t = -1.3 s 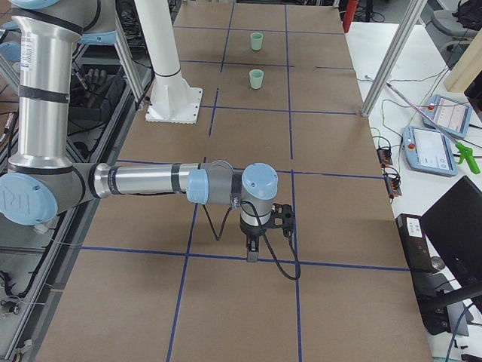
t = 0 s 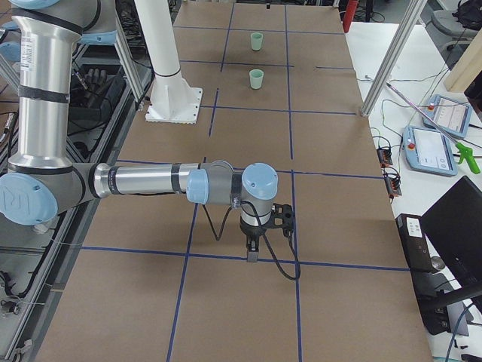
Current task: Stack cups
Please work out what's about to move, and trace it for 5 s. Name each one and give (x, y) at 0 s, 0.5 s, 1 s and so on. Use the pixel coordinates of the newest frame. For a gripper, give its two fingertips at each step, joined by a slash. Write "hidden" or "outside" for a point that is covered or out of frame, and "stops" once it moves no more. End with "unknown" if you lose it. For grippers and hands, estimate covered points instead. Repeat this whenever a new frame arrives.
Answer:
pale green cup: (256, 41) (256, 41) (256, 41) (256, 41) (255, 40) (255, 39) (261, 35) (264, 44) (262, 55) (259, 63) (258, 68)
right gripper: outside outside outside (257, 37)/(257, 34) (256, 36)/(256, 34) (255, 36)/(255, 33) (261, 31)/(261, 29) (262, 40)/(264, 38) (261, 50)/(262, 48) (258, 58)/(259, 55) (259, 55)/(261, 53)

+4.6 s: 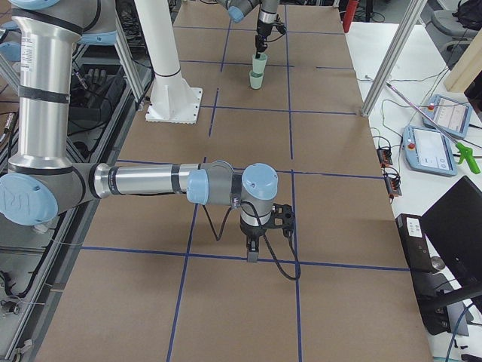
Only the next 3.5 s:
pale green cup: (259, 64) (258, 68) (257, 73) stops
right gripper: (258, 59)/(259, 57) (259, 55)/(261, 52) (261, 50)/(263, 48) (263, 47)/(264, 44) outside outside outside outside

